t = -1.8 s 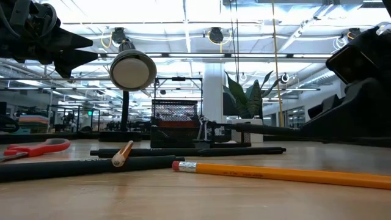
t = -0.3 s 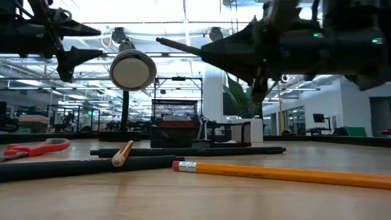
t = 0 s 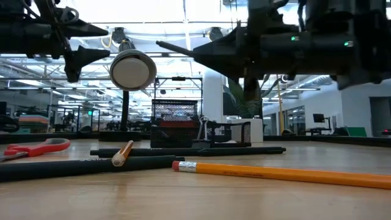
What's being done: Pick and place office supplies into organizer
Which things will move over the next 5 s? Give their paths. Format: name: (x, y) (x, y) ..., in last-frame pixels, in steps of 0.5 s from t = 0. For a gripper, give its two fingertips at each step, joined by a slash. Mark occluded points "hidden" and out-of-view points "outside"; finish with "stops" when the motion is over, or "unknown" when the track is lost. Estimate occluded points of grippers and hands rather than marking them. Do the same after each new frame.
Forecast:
robot's left gripper: (113, 50)/(109, 31) (128, 51)/(126, 32) (154, 42)/(156, 23) (159, 56)/(162, 37) (172, 51)/(175, 30) (173, 53)/(175, 35) (174, 47)/(174, 41) stops
robot's right gripper: (194, 57)/(194, 60) (192, 57)/(193, 60) (191, 55)/(191, 58) (190, 55)/(191, 58) (190, 55)/(191, 58) (190, 55)/(191, 58) (190, 55)/(191, 57) (190, 55)/(191, 58) (190, 55)/(191, 60) (189, 52)/(192, 63) (188, 47)/(193, 67)

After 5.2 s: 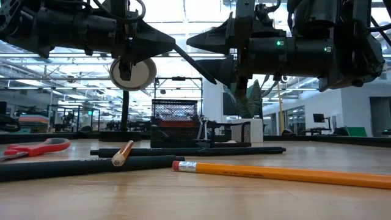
black pen: (190, 60) (185, 68) (177, 67) (169, 67) (169, 90) (172, 94) (172, 105) (172, 117) stops
desk lamp: (129, 87) (129, 87) (129, 87) (129, 87) (136, 89) stops
robot's left gripper: (174, 45)/(174, 41) (172, 53)/(173, 51) (160, 46)/(161, 44) (162, 53)/(163, 51) (167, 73)/(168, 72) (169, 75)/(170, 74) (166, 75)/(173, 70) (167, 57)/(172, 46) (160, 41)/(161, 28) (161, 38)/(162, 25) (161, 36)/(161, 23)
robot's right gripper: (187, 47)/(193, 66) (201, 12)/(205, 31) (214, 4)/(217, 24) (214, 5)/(217, 25) (213, 7)/(217, 27) (213, 8)/(217, 27) (213, 9)/(216, 28) (209, 30)/(213, 45) (211, 72)/(216, 83) (216, 95)/(224, 101) (207, 107)/(218, 111)

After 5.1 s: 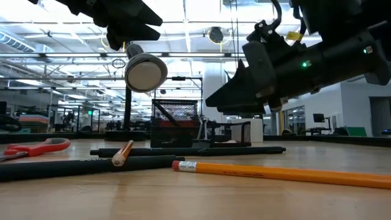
black binder clip: (202, 134) (202, 134) (200, 133) (197, 131) (194, 129) (185, 109) (186, 111) (188, 120) (190, 128) stops
robot's right gripper: (206, 106)/(217, 111) (192, 116)/(205, 120) (193, 126)/(202, 128) (195, 129)/(196, 129) (190, 116)/(190, 116) (184, 101)/(184, 101) (185, 104)/(186, 104) (185, 106)/(185, 106) (184, 106)/(187, 108) (181, 107)/(185, 108) (170, 100)/(170, 105)

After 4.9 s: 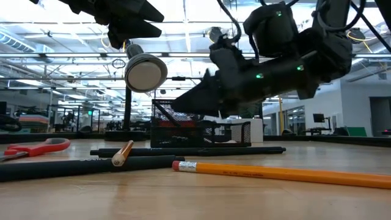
robot's left gripper: (162, 33)/(163, 20) (162, 34)/(163, 20) (162, 34)/(163, 20) (160, 30)/(160, 14) stops
robot's right gripper: (170, 107)/(172, 109) (201, 33)/(197, 42) outside outside/(371, 16) outside/(364, 115) (369, 82)/(348, 97) (362, 100)/(348, 109) (347, 169)/(338, 168) (339, 194)/(330, 190) (318, 210)/(316, 207) (316, 218)/(316, 218)

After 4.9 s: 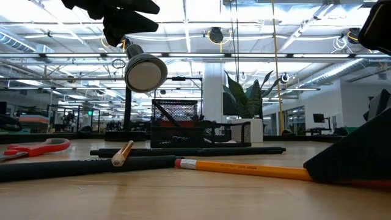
orange pencil with eraser: (289, 173) (287, 173) (292, 164) (292, 148) (288, 120) (284, 103) (279, 97) (262, 59) (244, 27) (239, 19) (237, 15)
robot's left gripper: (159, 27)/(159, 12) (159, 27)/(159, 12) (159, 27)/(158, 12) (159, 27)/(159, 12) (159, 27)/(159, 12) (159, 27)/(159, 12) (162, 20)/(162, 0) (161, 11)/outside (153, 8)/outside (155, 31)/(156, 6) (163, 39)/(165, 10)
robot's right gripper: (316, 219)/(316, 218) (312, 197)/(312, 197) (308, 157)/(308, 157) (303, 145)/(303, 145) (281, 115)/(281, 115) (264, 95)/(265, 96) (256, 92)/(257, 92) (241, 56)/(242, 56) (224, 23)/(225, 23) (221, 18)/(222, 19) (221, 18)/(222, 19)

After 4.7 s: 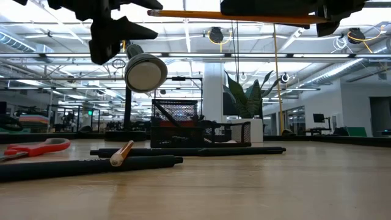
orange pencil with eraser: (239, 16) (236, 15) (233, 16) (225, 31) (207, 39) (185, 45) (168, 52) (166, 62) (167, 77) (169, 100) (170, 106)
robot's left gripper: (158, 36)/(160, 9) (165, 29)/(166, 2) (162, 9)/(161, 1) (165, 13)/(165, 9) (160, 9)/(160, 8) (148, 31)/(148, 30) (154, 35)/(155, 34) (158, 44)/(159, 43) (156, 54)/(157, 53) (162, 76)/(164, 75) (164, 81)/(167, 79)
robot's right gripper: (221, 18)/(222, 19) (221, 18)/(222, 19) (218, 18)/(219, 18) (219, 8)/(219, 9) outside (285, 5)/(285, 5) (286, 26)/(287, 27) (288, 25)/(288, 25) (284, 25)/(285, 25) (280, 23)/(280, 23) (280, 24)/(280, 25)

